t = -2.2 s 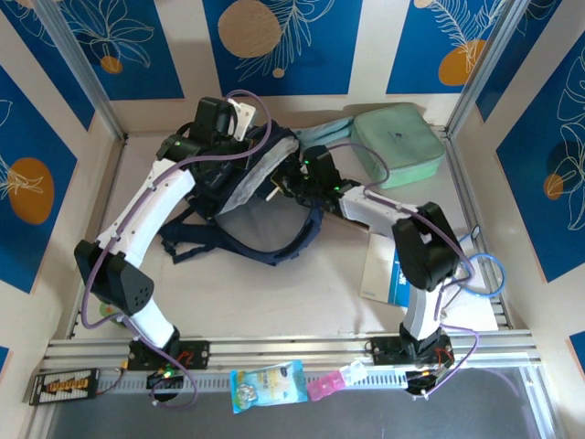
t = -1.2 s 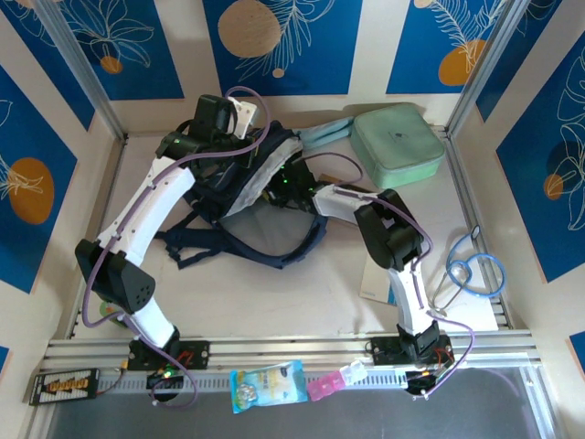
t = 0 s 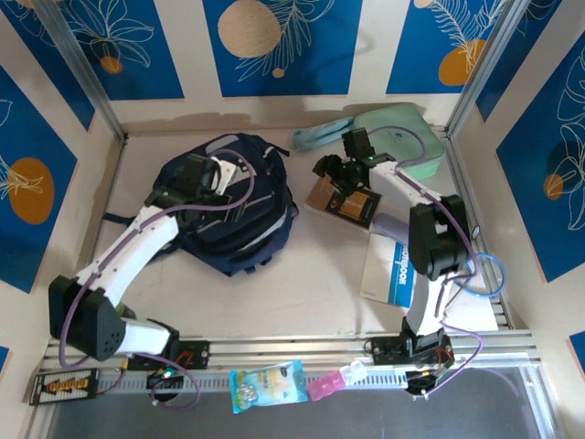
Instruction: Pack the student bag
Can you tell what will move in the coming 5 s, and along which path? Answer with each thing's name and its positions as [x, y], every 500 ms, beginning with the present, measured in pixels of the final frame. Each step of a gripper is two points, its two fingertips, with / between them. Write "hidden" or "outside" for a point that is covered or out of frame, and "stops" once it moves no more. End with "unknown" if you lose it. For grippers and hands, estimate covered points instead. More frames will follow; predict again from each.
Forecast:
brown and black book: [344, 203] [342, 204] [341, 212] [339, 237] [338, 238] [338, 238] [338, 238] [338, 238] [339, 237] [336, 236] [333, 234]
left gripper: [233, 218]/[239, 210] [241, 211]/[248, 200] [247, 205]/[254, 194] [263, 200]/[270, 190] [304, 206]/[313, 197] [318, 228]/[333, 221] [308, 234]/[332, 229] [307, 235]/[331, 229] [310, 231]/[330, 226] [315, 232]/[330, 228] [321, 234]/[330, 231]
right gripper: [314, 172]/[335, 198] [300, 173]/[331, 200] [296, 195]/[325, 213] [309, 237]/[334, 251] [346, 221]/[364, 243] [358, 234]/[373, 254] [358, 236]/[369, 255] [359, 236]/[369, 255] [358, 236]/[368, 255] [353, 235]/[363, 253] [348, 234]/[357, 251]

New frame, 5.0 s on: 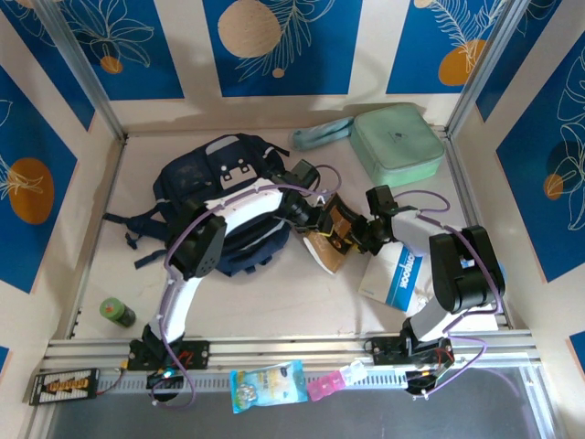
brown and black book: [333, 234] [331, 228] [305, 179] [275, 156] [262, 134] [259, 132] [254, 131] [254, 131] [266, 136] [298, 151] [331, 162]
left gripper: [321, 234]/[330, 231] [320, 228]/[325, 226] [296, 185]/[300, 182] [271, 166]/[274, 163] [263, 145]/[265, 140] [261, 143]/[263, 138] [256, 144]/[258, 139] [256, 144]/[258, 139] [255, 153]/[259, 146] [249, 179]/[261, 167] [252, 221]/[264, 213]
right gripper: [348, 234]/[357, 251] [347, 232]/[357, 249] [336, 207]/[351, 230] [302, 180]/[303, 207] [286, 149]/[281, 177] [282, 129]/[278, 165] [292, 138]/[284, 162] [282, 136]/[277, 165] [287, 147]/[287, 164] [313, 162]/[315, 169] [342, 172]/[344, 178]

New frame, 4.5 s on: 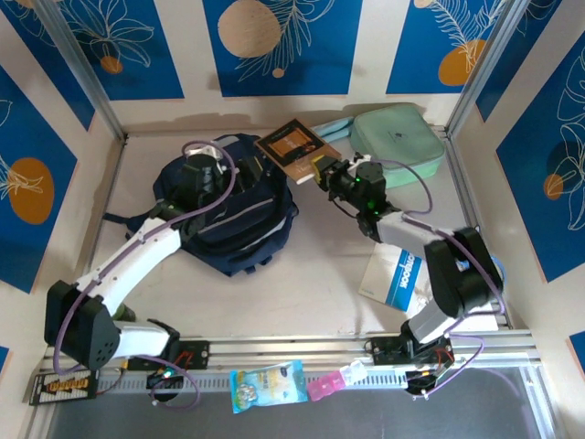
navy blue backpack: [226, 203] [226, 203] [226, 203] [226, 203] [226, 203] [228, 202] [234, 201] [237, 200] stops
brown and black book: [298, 151] [331, 162] [339, 170] [340, 172] [340, 174] [342, 178] [335, 187] [297, 205] [265, 199] [246, 192] [245, 197]
left gripper: [249, 179]/[261, 167] [252, 221]/[264, 213] [246, 234]/[257, 227] [248, 239]/[259, 233] [249, 235]/[254, 233] [250, 219]/[250, 218] [248, 188]/[248, 188] [248, 178]/[248, 178] stops
right gripper: [313, 162]/[315, 169] [342, 172]/[344, 178] [350, 179]/[352, 185] [351, 182]/[353, 187] [351, 183]/[353, 189] [352, 188]/[354, 193] [348, 195]/[349, 200] [314, 207]/[315, 212] [282, 199]/[284, 204] [264, 190]/[269, 200] [267, 190]/[280, 214]

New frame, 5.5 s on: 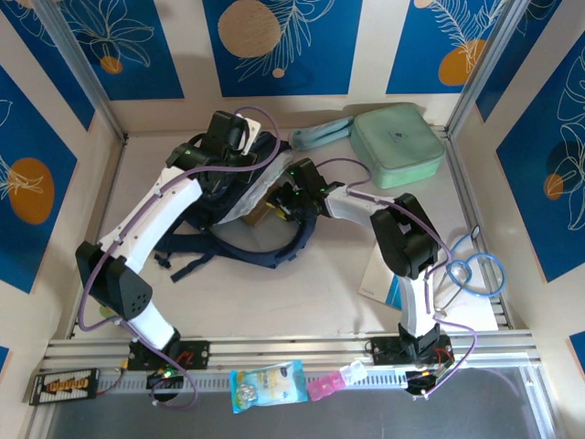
navy blue backpack: [241, 199] [241, 199] [240, 197] [240, 196] [238, 197] [229, 196] [223, 196] stops
white and blue notebook: [391, 273] [391, 273] [391, 273] [391, 273] [391, 273] [391, 273] [385, 272] [364, 263] [345, 252] stops
left gripper: [249, 177]/[249, 177] [250, 177]/[250, 177] [251, 177]/[251, 177] [253, 178]/[253, 178] [255, 195]/[255, 195] [254, 216]/[259, 213] [262, 212]/[273, 203] [283, 208]/[294, 200] [307, 219]/[319, 211] [321, 237]/[335, 233] [319, 243]/[330, 241]
right gripper: [267, 202]/[279, 215] [258, 206]/[269, 217] [255, 202]/[262, 212] [265, 196]/[274, 209] [308, 202]/[321, 220] [354, 225]/[371, 246] [358, 238]/[378, 260] [338, 232]/[359, 255] [336, 223]/[356, 244] [361, 235]/[379, 251] [360, 243]/[375, 256]

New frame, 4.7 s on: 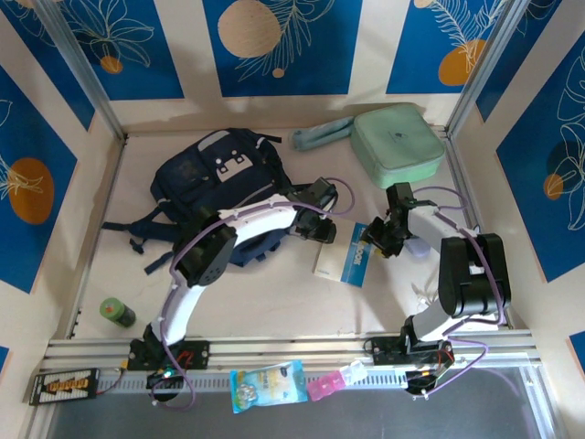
white and blue notebook: [345, 252] [345, 252] [343, 252] [342, 252] [342, 252] [341, 250] [340, 249] [341, 248] [331, 225] [305, 196] [258, 204]
left gripper: [318, 241]/[331, 239] [319, 244]/[329, 243] [319, 244]/[329, 243] [319, 244]/[329, 243] [319, 244]/[329, 243] [318, 244]/[329, 243] [318, 244]/[329, 243] [317, 242]/[330, 241] [291, 221]/[308, 213] [246, 194]/[267, 176] [206, 202]/[227, 183]
right gripper: [360, 241]/[378, 254] [359, 245]/[374, 258] [359, 247]/[372, 258] [358, 250]/[368, 257] [357, 250]/[367, 257] [355, 246]/[364, 251] [355, 243]/[361, 247] [355, 243]/[359, 246] [345, 218]/[347, 220] [316, 185]/[317, 188] [265, 189]/[268, 193]

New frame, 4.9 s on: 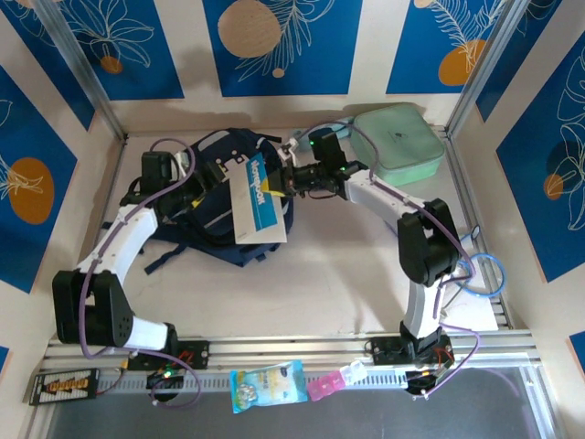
white and blue notebook: [257, 201] [261, 215] [261, 215] [264, 215] [257, 194] [254, 158] [253, 144] [255, 146] [290, 151] [310, 158] [324, 164]
left gripper: [203, 198]/[225, 177] [218, 219]/[235, 203] [231, 218]/[243, 208] [237, 214]/[245, 208] [235, 193]/[239, 189] [232, 162]/[235, 158] [234, 149]/[237, 145] [237, 158]/[238, 147] [228, 174]/[246, 149] [233, 192]/[252, 171] [243, 211]/[257, 198]
right gripper: [261, 187]/[262, 189] [281, 200]/[292, 207] [275, 216]/[288, 219] [279, 219]/[291, 222] [299, 200]/[314, 209] [289, 175]/[296, 195] [274, 163]/[276, 183] [278, 161]/[280, 171] [308, 163]/[310, 168] [325, 169]/[326, 172] [336, 175]/[338, 179]

